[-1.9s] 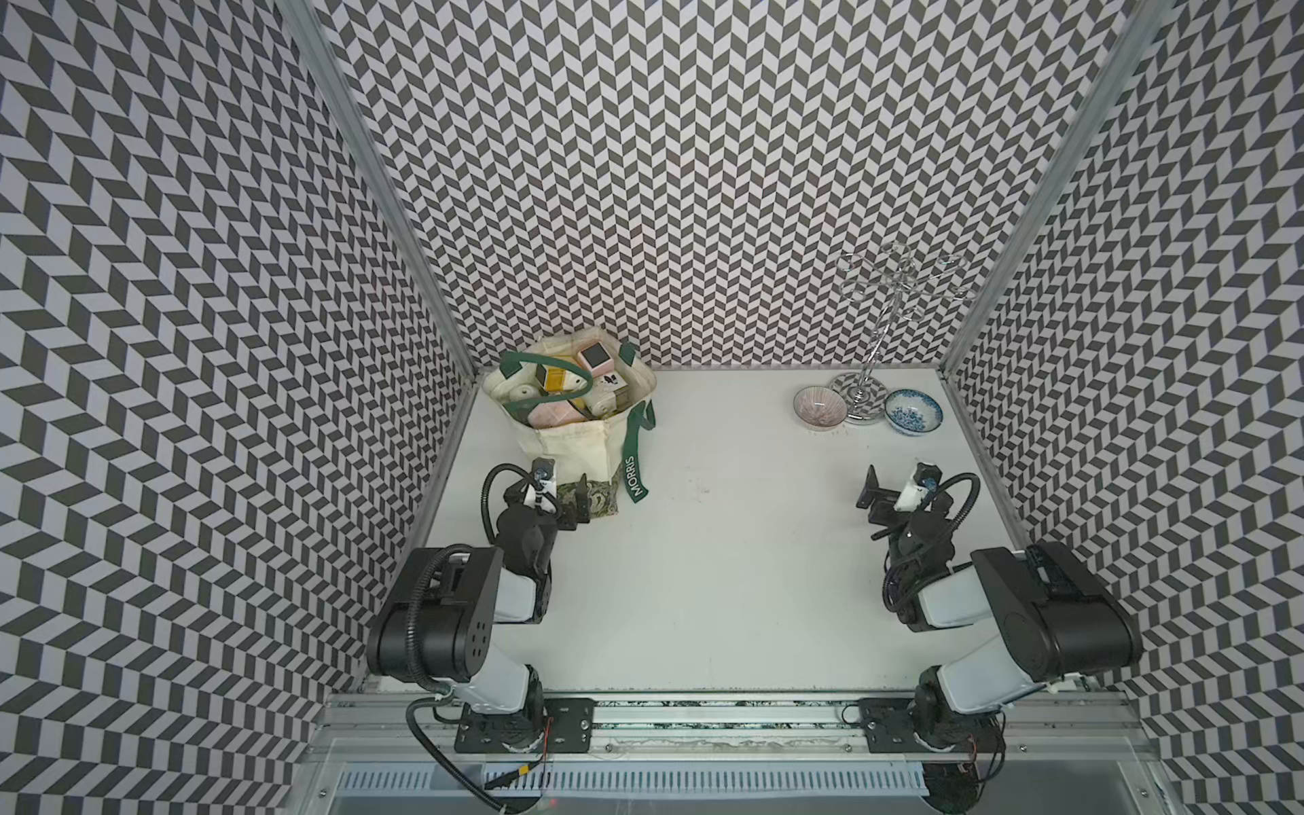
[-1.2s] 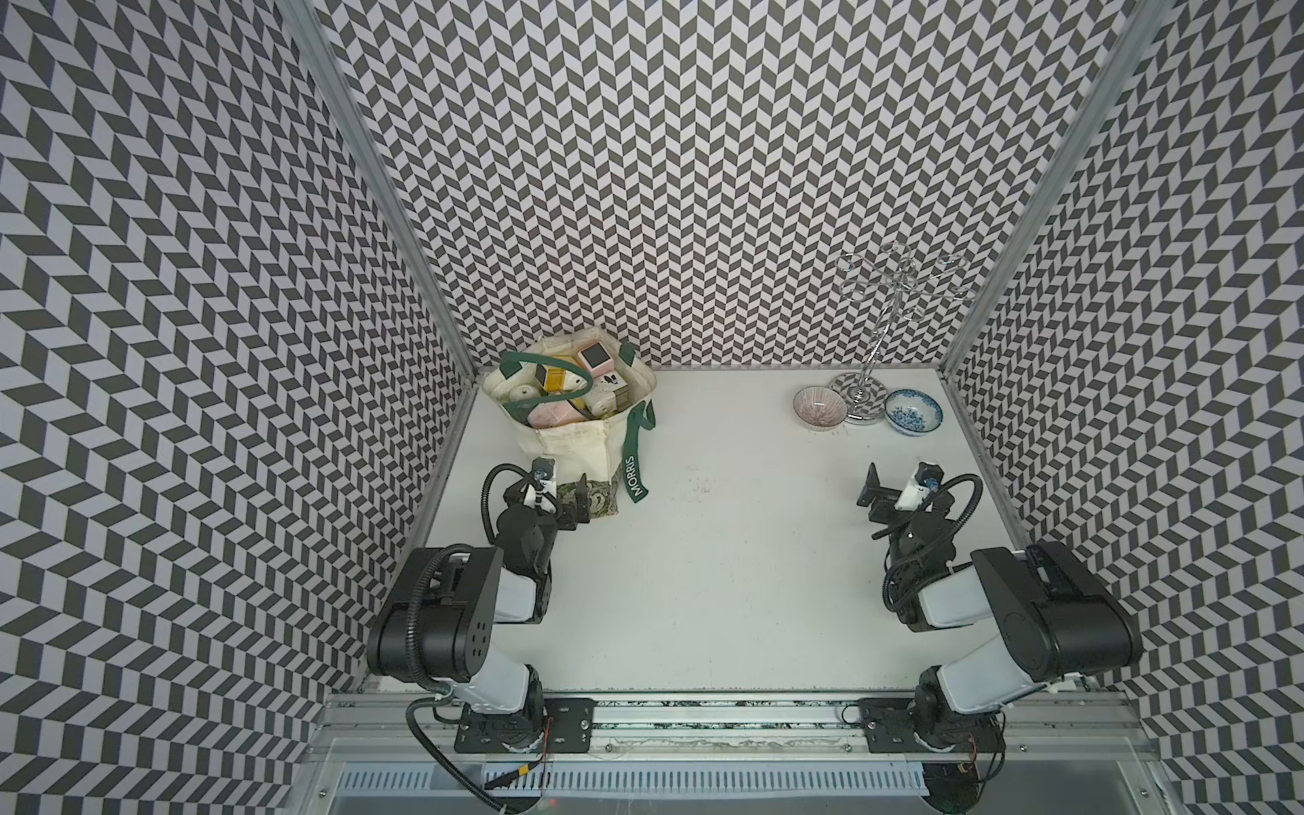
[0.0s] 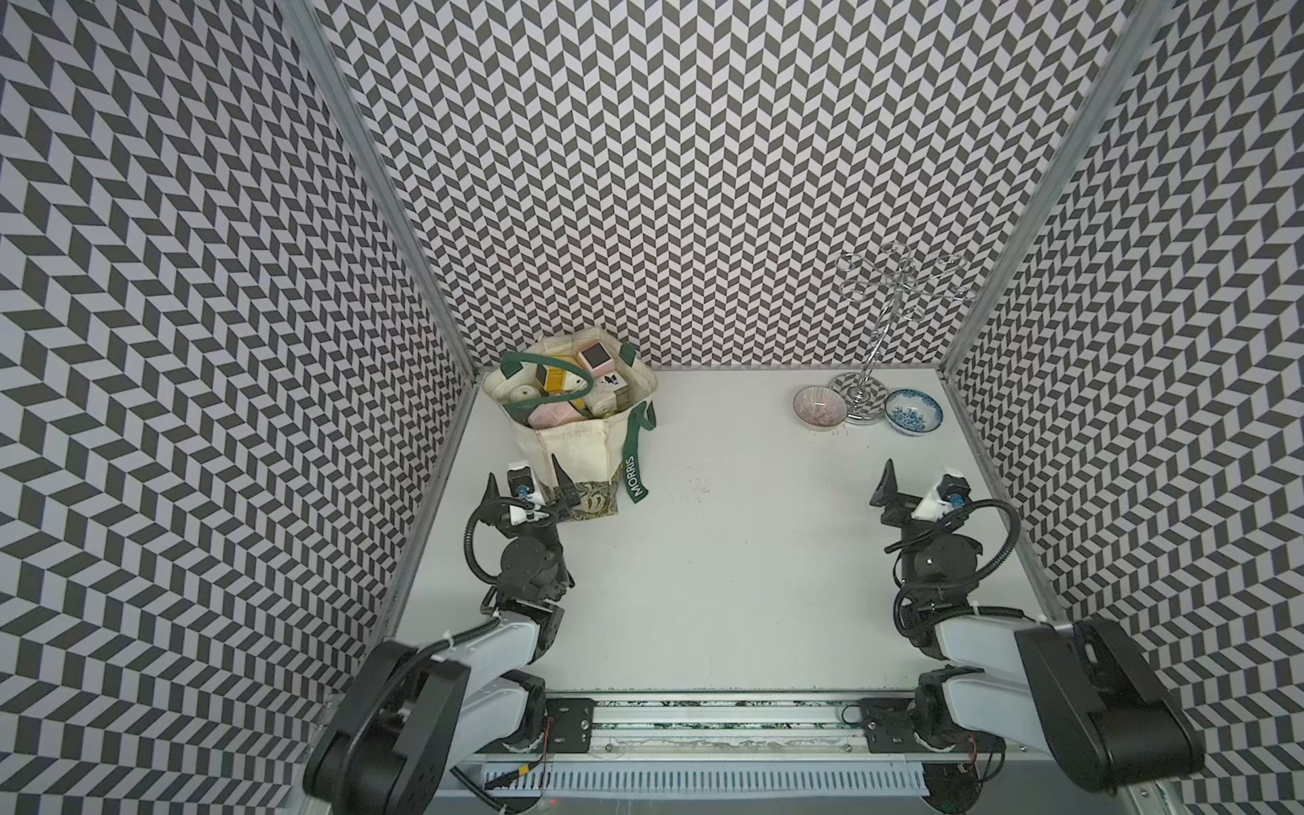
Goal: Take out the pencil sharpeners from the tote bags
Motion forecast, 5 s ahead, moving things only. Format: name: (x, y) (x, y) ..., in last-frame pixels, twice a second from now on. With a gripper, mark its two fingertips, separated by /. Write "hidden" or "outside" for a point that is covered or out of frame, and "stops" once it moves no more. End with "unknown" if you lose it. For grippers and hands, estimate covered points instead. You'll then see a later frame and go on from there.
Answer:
cream tote bag with green handles: (573, 422) (573, 422) (573, 422) (573, 422) (573, 422) (574, 422) (592, 433) (637, 465) (652, 479) stops
yellow pencil sharpener: (560, 377) (560, 377) (560, 377) (560, 377) (560, 377) (562, 377) (584, 385) (636, 407) hidden hidden hidden
pink sharpener with dark panel: (597, 359) (597, 359) (597, 359) (597, 359) (597, 359) (599, 360) (624, 375) (681, 407) hidden hidden hidden
pale green round sharpener: (524, 397) (524, 397) (524, 397) (524, 397) (524, 397) (524, 397) (546, 399) (597, 412) hidden hidden hidden
pink box sharpener: (552, 414) (552, 414) (552, 414) (552, 414) (552, 414) (552, 414) (570, 421) (611, 444) hidden hidden hidden
left gripper: (491, 473)/(556, 458) (503, 430)/(558, 428) (534, 460)/(558, 444) (534, 477)/(552, 461) (534, 487)/(548, 471) (534, 487)/(548, 471) (541, 471)/(556, 457) (579, 440)/(589, 431) (677, 468)/(697, 464) (676, 463)/(692, 457) (661, 441)/(669, 439)
right gripper: (890, 458)/(952, 469) (903, 420)/(962, 434) (766, 401)/(797, 389) (688, 389)/(708, 378) (642, 383)/(652, 373) (642, 390)/(647, 386) (662, 422)/(666, 419) (700, 473)/(704, 469) (718, 483)/(722, 479) stops

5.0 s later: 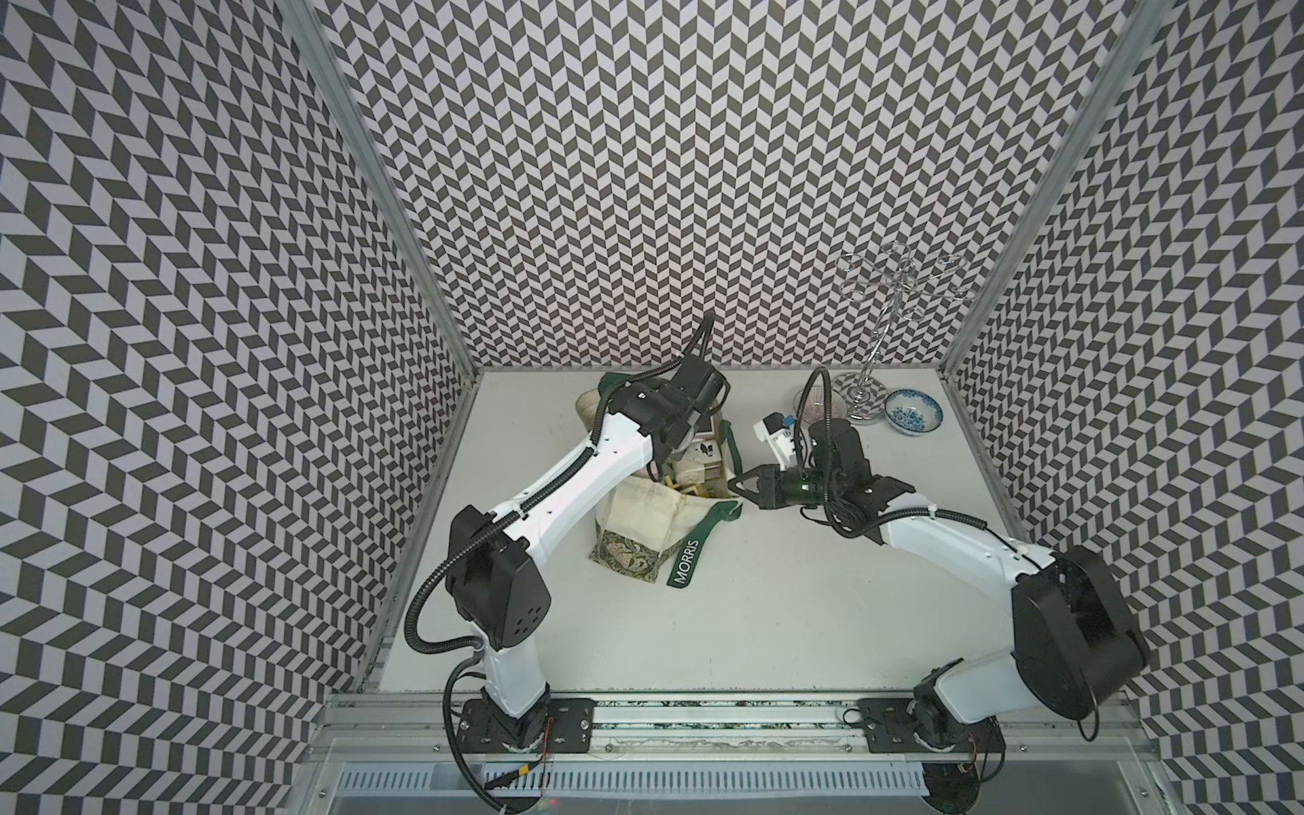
cream tote bag with green handles: (656, 481) (656, 481) (656, 481) (656, 481) (654, 481) (631, 506) (631, 517) stops
yellow pencil sharpener: hidden (656, 422) (656, 422) (656, 422) (654, 424) (637, 447) (637, 458) stops
pink sharpener with dark panel: hidden (697, 424) (697, 424) (697, 424) (695, 426) (680, 452) (680, 469) (682, 479) (683, 479) hidden hidden
pale green round sharpener: hidden (611, 430) (611, 430) (611, 430) (607, 432) (592, 453) (592, 463) stops
pink box sharpener: hidden (636, 463) (636, 463) (636, 463) (634, 464) (609, 495) (604, 507) stops
left gripper: (670, 446)/(678, 444) (533, 362)/(539, 362) (526, 385)/(526, 366) (588, 421)/(583, 395) (580, 437)/(581, 432) (558, 459)/(560, 455) (558, 480)/(560, 475) (560, 493)/(562, 489) stops
right gripper: (727, 485)/(731, 481) (727, 485)/(731, 481) (727, 485)/(731, 481) (727, 485)/(731, 481) (727, 487)/(731, 483) (695, 521)/(699, 517) (712, 509)/(725, 496) (712, 492)/(727, 481) (635, 502)/(647, 490) (637, 469)/(659, 459) (634, 472)/(656, 455)

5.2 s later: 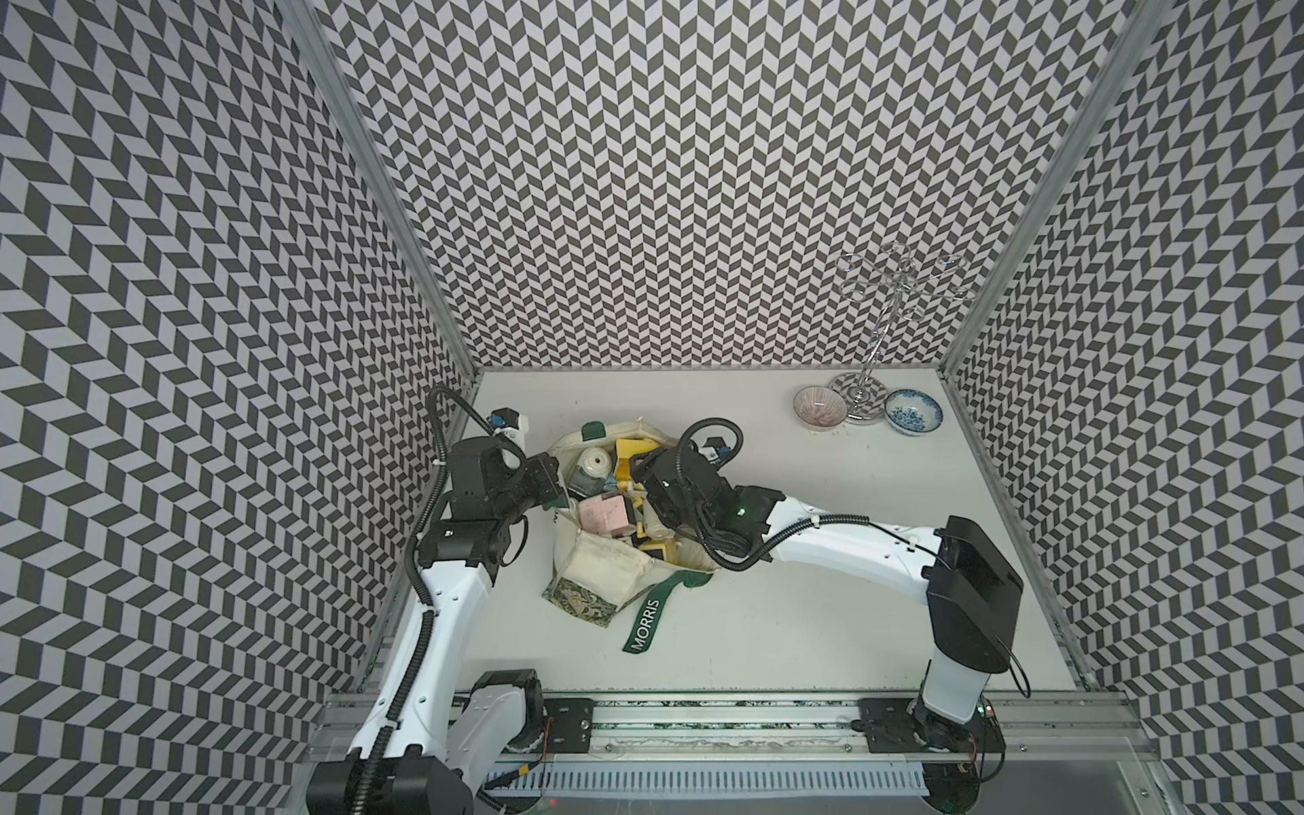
right gripper: (632, 475)/(654, 454) (633, 469)/(655, 448) (635, 465)/(658, 445) (634, 454)/(660, 439) (631, 443)/(660, 438) (625, 443)/(656, 455) (622, 445)/(653, 467) (623, 446)/(652, 470) (619, 443)/(650, 471) (624, 447)/(653, 473) (634, 454)/(658, 477)

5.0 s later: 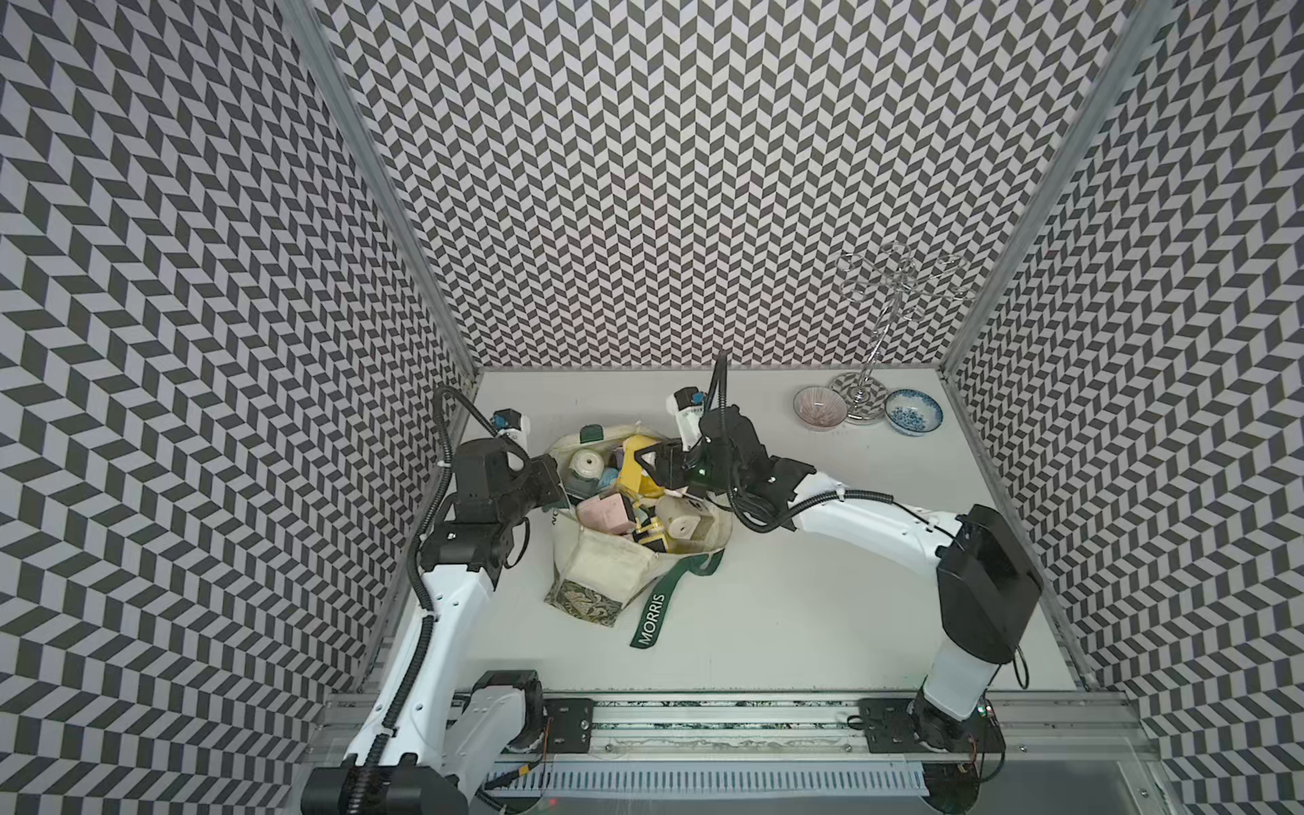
yellow pencil sharpener: (644, 465) (697, 419) (772, 410) (778, 414) (759, 421) (751, 429) stops
right gripper: (634, 454)/(658, 477) (685, 419)/(712, 414) (759, 411)/(789, 403) (765, 416)/(793, 412) (748, 422)/(774, 420) (741, 429)/(767, 427) (739, 431)/(765, 429) (737, 436)/(763, 433) (733, 435)/(760, 431) (727, 412)/(755, 407) (724, 399)/(751, 393)

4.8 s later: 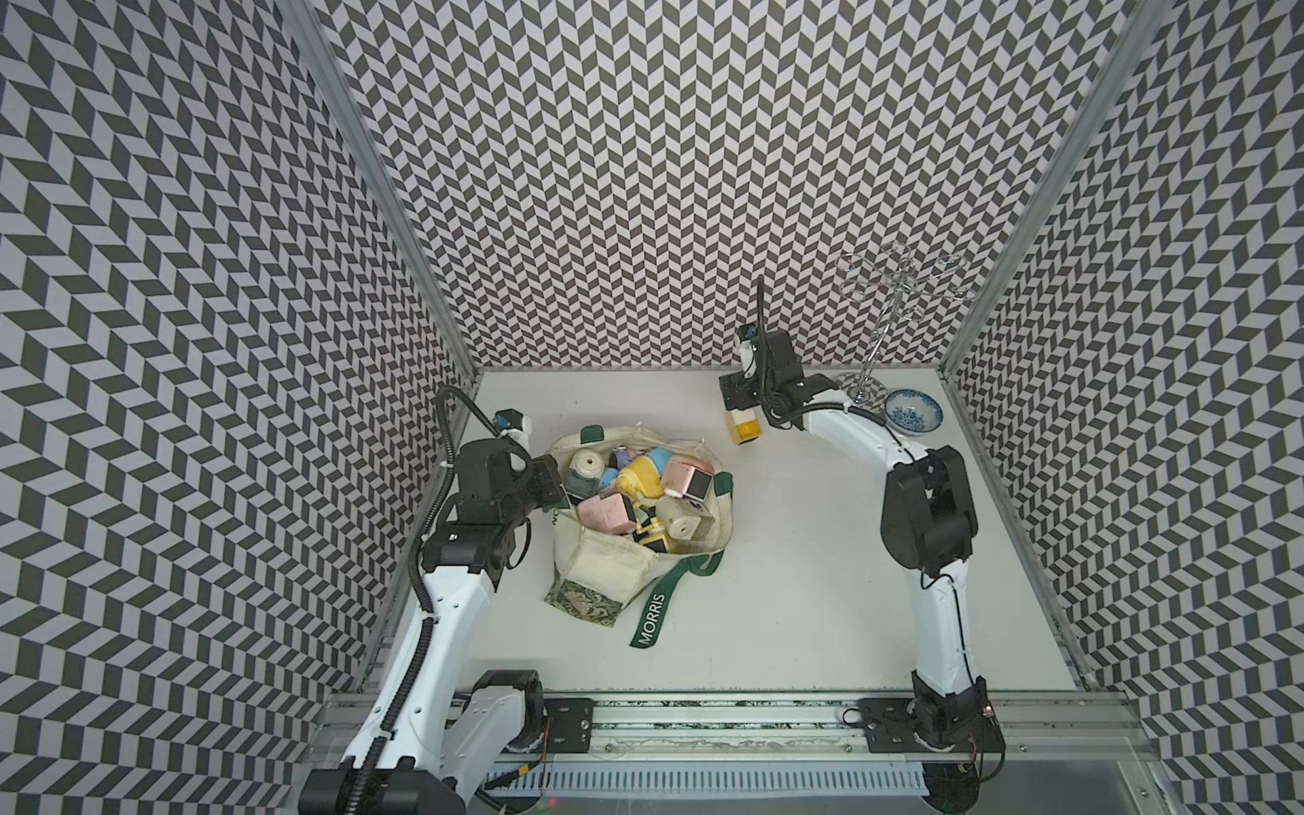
yellow pencil sharpener: (744, 422) (744, 423) (744, 423) (746, 426) (750, 442) (754, 454) (757, 479) (756, 491) stops
right gripper: (723, 395)/(750, 389) (725, 405)/(753, 399) (726, 416)/(756, 408) (729, 422)/(760, 416) (740, 434)/(766, 428) (742, 452)/(768, 444) (743, 483)/(771, 475) (741, 501)/(771, 493) (739, 501)/(768, 492) (738, 494)/(765, 484) (737, 489)/(762, 477)

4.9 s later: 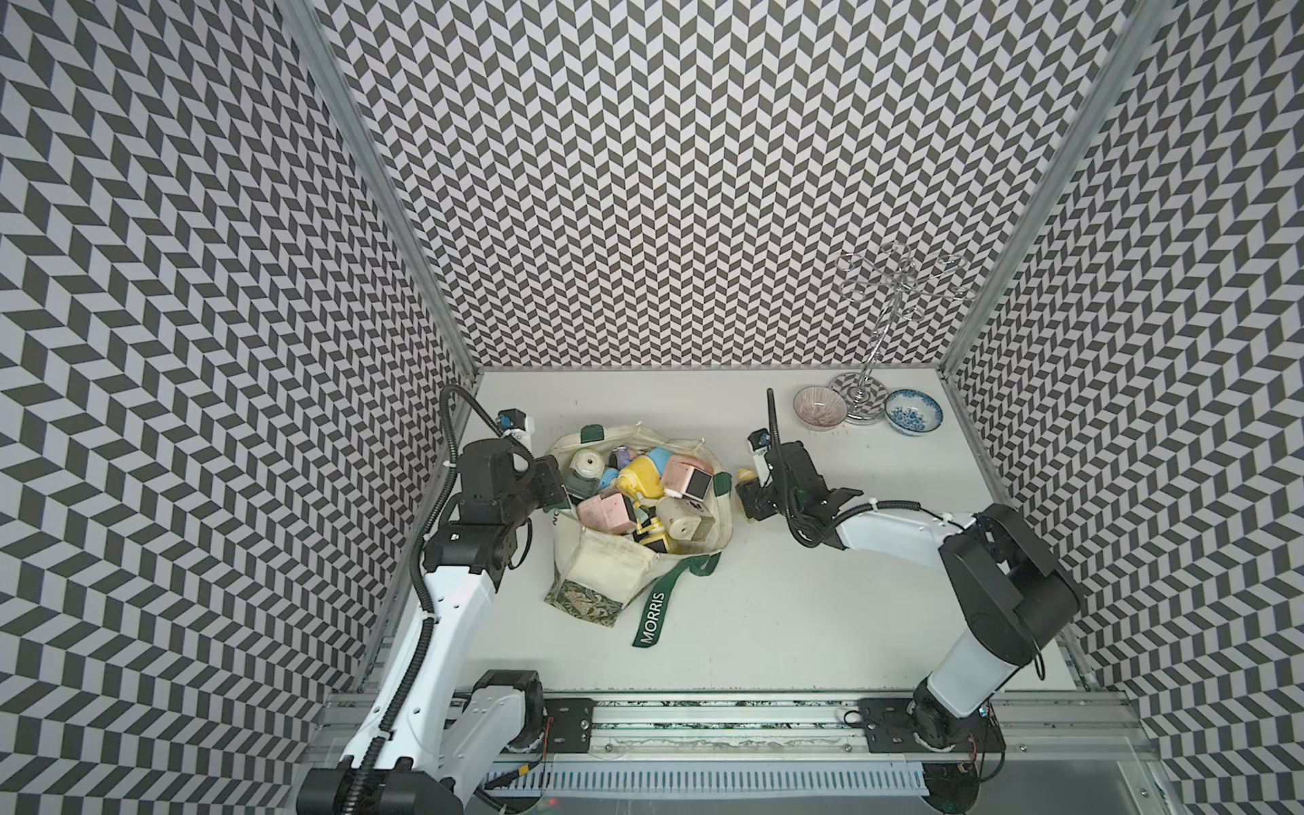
yellow pencil sharpener: (752, 489) (752, 489) (748, 465) (742, 430) stops
right gripper: (738, 489)/(762, 477) (736, 488)/(762, 477) (733, 463)/(760, 456) (728, 428)/(756, 424) (727, 427)/(756, 423) (724, 426)/(760, 422) (742, 412)/(770, 405) (717, 473)/(740, 460) (685, 488)/(706, 471) stops

